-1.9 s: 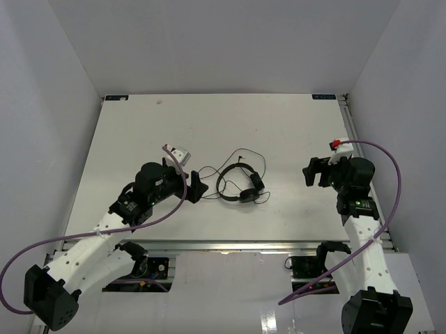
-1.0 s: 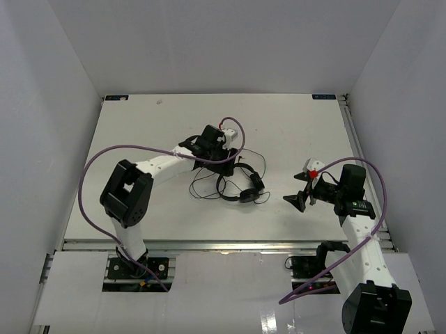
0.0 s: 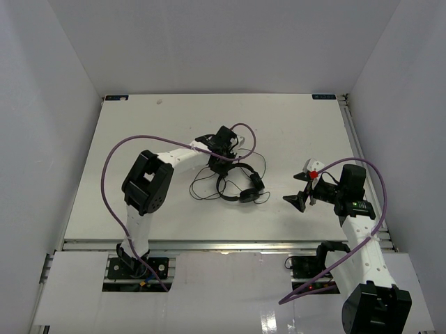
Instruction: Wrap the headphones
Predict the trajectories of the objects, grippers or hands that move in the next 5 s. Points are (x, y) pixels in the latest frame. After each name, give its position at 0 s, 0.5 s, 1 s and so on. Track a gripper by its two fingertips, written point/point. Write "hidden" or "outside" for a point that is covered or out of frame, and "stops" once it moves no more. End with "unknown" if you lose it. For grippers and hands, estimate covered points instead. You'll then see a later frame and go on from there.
black wired headphones: (240, 182) (239, 181) (230, 176) (219, 169) (215, 143) (212, 115) (215, 106) (211, 98) (185, 81) (199, 134) (225, 171)
robot's left gripper: (223, 175)/(226, 176) (223, 175)/(223, 175) (207, 159)/(207, 159) (191, 163)/(192, 164) (182, 135)/(183, 135) (176, 105)/(177, 105) (184, 106)/(185, 106) (179, 102)/(180, 102) (154, 84)/(155, 84) (174, 137)/(175, 137) (209, 166)/(209, 166)
robot's right gripper: (283, 196)/(293, 177) (283, 196)/(293, 177) (282, 200)/(290, 180) (269, 187)/(271, 163) (245, 175)/(243, 152) (234, 152)/(240, 132) (229, 178)/(227, 157) (229, 195)/(226, 175) (235, 181)/(235, 180) (261, 114)/(261, 113) (252, 112)/(252, 112)

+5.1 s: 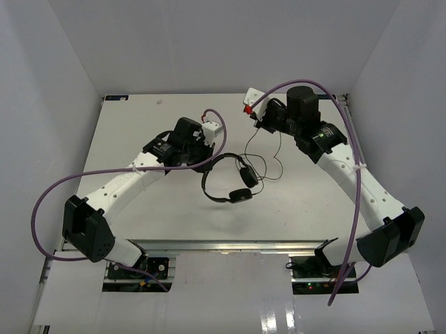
black wired headphones: (231, 178) (217, 171) (223, 177) (240, 189) (239, 179) (237, 146) (210, 87) (206, 68) (204, 76) (216, 83) (233, 112)
robot's left gripper: (210, 167)/(211, 168) (195, 165)/(195, 166) (201, 171)/(201, 171) (220, 178)/(220, 179) (223, 177)/(224, 178) (213, 141)/(213, 141) (179, 94)/(180, 93) (179, 83)/(180, 83) (176, 89)/(177, 88) (191, 95)/(192, 95) (207, 116)/(208, 116)
robot's right gripper: (251, 113)/(251, 113) (262, 106)/(262, 106) (256, 105)/(256, 104) (247, 96)/(247, 96) (258, 98)/(258, 98) (263, 125)/(263, 125) (253, 151)/(253, 151) (248, 146)/(248, 145) (259, 125)/(259, 124) (253, 146)/(253, 145) (251, 131)/(251, 131)

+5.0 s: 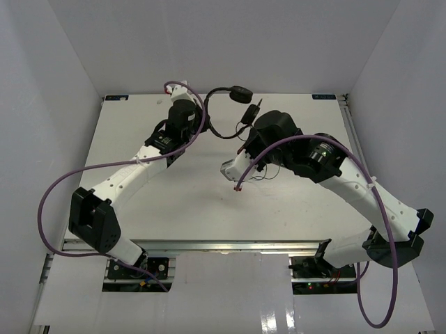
black wired headphones: (233, 112) (245, 136) (249, 157) (251, 164) (249, 167) (249, 166) (249, 141) (244, 123) (242, 109) (239, 103) (239, 103)
robot's left gripper: (207, 116)/(208, 116) (221, 133)/(222, 133) (230, 147)/(231, 147) (232, 152)/(232, 152) (232, 157)/(233, 158) (233, 155)/(234, 155) (229, 132)/(230, 132) (220, 123)/(220, 123) (216, 108)/(216, 108) (211, 103)/(212, 103) (211, 103)/(212, 103)
robot's right gripper: (251, 131)/(251, 131) (248, 126)/(248, 126) (255, 116)/(255, 116) (260, 116)/(260, 116) (281, 105)/(281, 104) (274, 125)/(275, 125) (251, 149)/(251, 149) (244, 152)/(244, 147) (233, 166)/(232, 161) (232, 163)/(232, 156) (245, 155)/(255, 136)

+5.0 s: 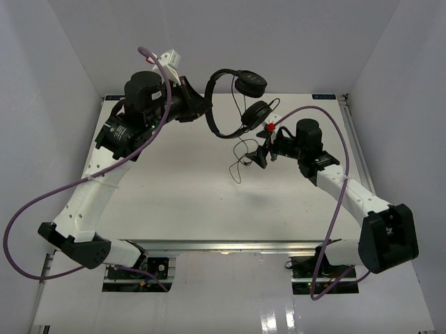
black wired headphones: (239, 103) (237, 102) (224, 91) (212, 93) (227, 130) (242, 163) (243, 166) (247, 169) (252, 143) (254, 123) (253, 112)
robot's left gripper: (211, 103)/(212, 103) (210, 104)/(210, 104) (189, 88)/(190, 88) (187, 99)/(188, 98) (201, 144)/(202, 144) (219, 161)/(219, 161) (221, 162)/(222, 162) (227, 159)/(227, 160) (231, 133)/(232, 133) (230, 108)/(231, 108) (227, 102)/(227, 102)
robot's right gripper: (245, 154)/(255, 136) (234, 148)/(239, 139) (237, 159)/(237, 158) (242, 167)/(242, 167) (264, 139)/(264, 139) (265, 125)/(265, 125) (261, 132)/(261, 132) (249, 148)/(249, 148) (234, 154)/(235, 151) (225, 166)/(225, 162) (231, 178)/(232, 162)

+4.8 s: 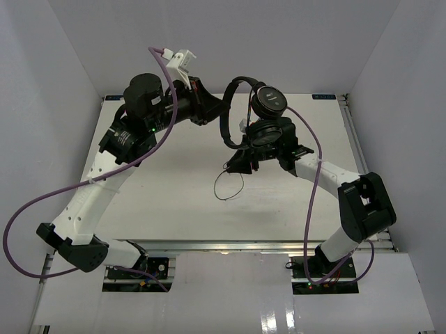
black wired headphones: (254, 113) (253, 111) (252, 108) (244, 102) (239, 99) (237, 101) (237, 101) (236, 100) (217, 79) (198, 59) (194, 58)
robot's left gripper: (229, 105)/(230, 105) (226, 102)/(227, 103) (227, 103)/(227, 103) (218, 94)/(219, 94) (210, 93)/(211, 93) (208, 94)/(209, 95) (208, 95)/(209, 95) (208, 94)/(208, 94) (196, 91)/(197, 91) (173, 69)/(174, 69) (161, 66)/(162, 65)
robot's right gripper: (227, 170)/(226, 164) (236, 182)/(236, 160) (225, 179)/(223, 162) (221, 178)/(221, 178) (233, 191)/(230, 173) (243, 181)/(241, 164) (246, 168)/(248, 148) (235, 174)/(233, 153) (236, 169)/(236, 169) (239, 197)/(239, 197) (249, 173)/(249, 173)

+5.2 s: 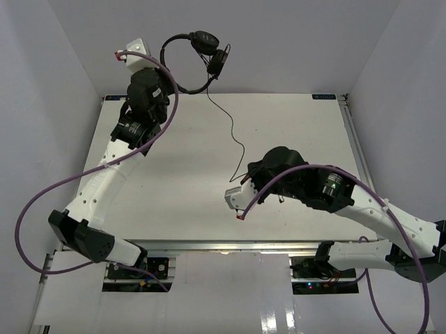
black wired headphones: (196, 61) (208, 95) (215, 139) (222, 164) (226, 179) (227, 185) (227, 177) (225, 145) (225, 111) (227, 84) (211, 69)
robot's left gripper: (166, 69)/(167, 69) (181, 101)/(181, 101) (191, 137)/(192, 137) (201, 157)/(202, 157) (207, 167)/(208, 168) (210, 172)/(210, 172) (208, 168)/(208, 169) (201, 129)/(202, 130) (204, 109)/(204, 109) (207, 87)/(208, 87) (185, 74)/(185, 73)
robot's right gripper: (249, 165)/(249, 165) (251, 143)/(251, 143) (237, 120)/(237, 120) (253, 88)/(253, 88) (259, 73)/(259, 73) (269, 74)/(269, 74) (289, 89)/(289, 89) (263, 120)/(264, 120) (243, 138)/(243, 138) (225, 147)/(225, 146) (226, 171)/(226, 170)

